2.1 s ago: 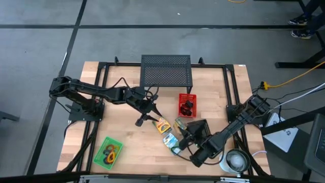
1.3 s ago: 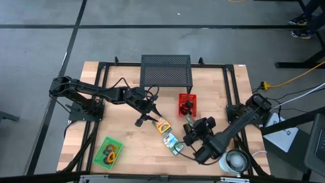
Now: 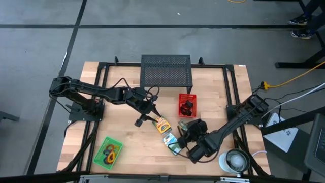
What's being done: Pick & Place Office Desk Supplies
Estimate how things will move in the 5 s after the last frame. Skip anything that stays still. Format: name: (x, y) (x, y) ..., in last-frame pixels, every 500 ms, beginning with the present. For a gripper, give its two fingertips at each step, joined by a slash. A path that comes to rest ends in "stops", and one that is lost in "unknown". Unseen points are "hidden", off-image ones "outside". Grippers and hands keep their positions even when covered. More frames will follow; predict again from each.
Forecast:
clear box of gold clips: (184, 127) (174, 123) (169, 118) (172, 119) (172, 119) (170, 119) (168, 120) (168, 122) (170, 124) (171, 126) (172, 127)
black plastic basket: (193, 129) (181, 128) (176, 128) stops
yellow supply package: (162, 126) (158, 123) (156, 121) stops
robot's left gripper: (161, 115)/(159, 120) (161, 115)/(158, 120) (160, 116)/(158, 120) (160, 115)/(158, 120) (160, 115)/(158, 120) (160, 115)/(158, 120) (159, 116)/(156, 120) (159, 116)/(157, 120) (159, 116)/(157, 120) (160, 115)/(158, 120) (170, 112)/(169, 117)
robot's right gripper: (182, 128)/(184, 127) (171, 125)/(173, 123) (166, 120)/(169, 118) (170, 121)/(173, 119) (170, 121)/(173, 119) (169, 120)/(172, 118) (166, 121)/(169, 119) (165, 123)/(169, 120) (163, 124)/(168, 120) (164, 121)/(169, 116) (175, 122)/(179, 116)

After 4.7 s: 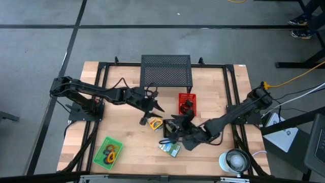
robot's left gripper: (164, 111)/(162, 116) (173, 113)/(172, 118) (164, 121)/(164, 126) (157, 124)/(157, 129) (156, 125)/(156, 130) (158, 119)/(158, 124) stops
robot's right gripper: (166, 122)/(171, 116) (176, 131)/(180, 125) (174, 137)/(179, 130) (173, 137)/(178, 131) (172, 133)/(177, 127) (178, 134)/(184, 129) (174, 135)/(179, 129) (171, 130)/(177, 124) (172, 128)/(173, 127) (170, 129)/(172, 127) (174, 129)/(176, 128)

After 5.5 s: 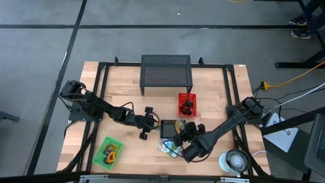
robot's left gripper: (159, 121)/(158, 126) (159, 121)/(158, 126) (159, 121)/(158, 126) (161, 123)/(160, 128) (163, 124)/(162, 129) (169, 124)/(168, 129) (175, 123)/(174, 128) stops
robot's right gripper: (181, 129)/(183, 128) (183, 128)/(185, 127) (180, 130)/(188, 127) (177, 130)/(185, 126) (191, 132)/(198, 129) (198, 134)/(199, 134) (198, 135)/(198, 135) (194, 136)/(194, 136) (193, 134)/(193, 134) (193, 128)/(193, 128) (191, 128)/(191, 128)

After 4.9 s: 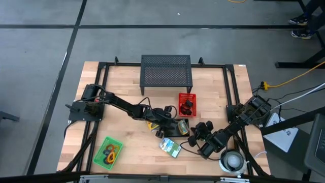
robot's left gripper: (176, 123)/(175, 127) (176, 125)/(176, 125) (177, 123)/(177, 123) (180, 123)/(180, 123) (178, 123)/(178, 123) (178, 123)/(178, 123) (180, 123)/(180, 123) (181, 125)/(181, 125) (182, 126)/(182, 126) (179, 125)/(179, 125) (162, 117)/(162, 117)

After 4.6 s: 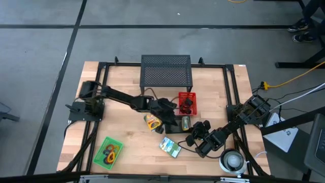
robot's left gripper: (178, 124)/(178, 124) (157, 117)/(157, 117) (144, 122)/(143, 125) (143, 130)/(142, 134) (151, 139)/(149, 143) (163, 138)/(160, 140) (164, 132)/(161, 134) (157, 140)/(153, 143) (161, 138)/(157, 139) (164, 137)/(161, 139) (169, 136)/(167, 138)
robot's right gripper: (189, 129)/(189, 129) (189, 130)/(189, 129) (186, 136)/(188, 133) (186, 141)/(188, 139) (183, 151)/(186, 148) (183, 150)/(185, 147) stops

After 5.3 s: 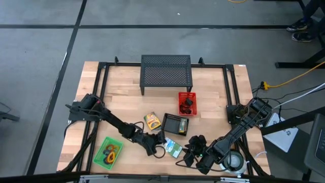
blue and green supply package: (172, 147) (171, 149) (163, 145) (163, 135) (165, 124) (168, 121) (171, 123) (175, 124) (177, 124) (179, 124) (180, 124)
robot's left gripper: (166, 138)/(164, 139) (165, 140)/(165, 140) (164, 142)/(164, 142) (165, 130)/(165, 130) (168, 117)/(168, 117) (169, 113)/(169, 113) (171, 115)/(171, 115) (175, 116)/(175, 116) (180, 117)/(180, 117) (184, 113)/(184, 113) (182, 113)/(182, 114)

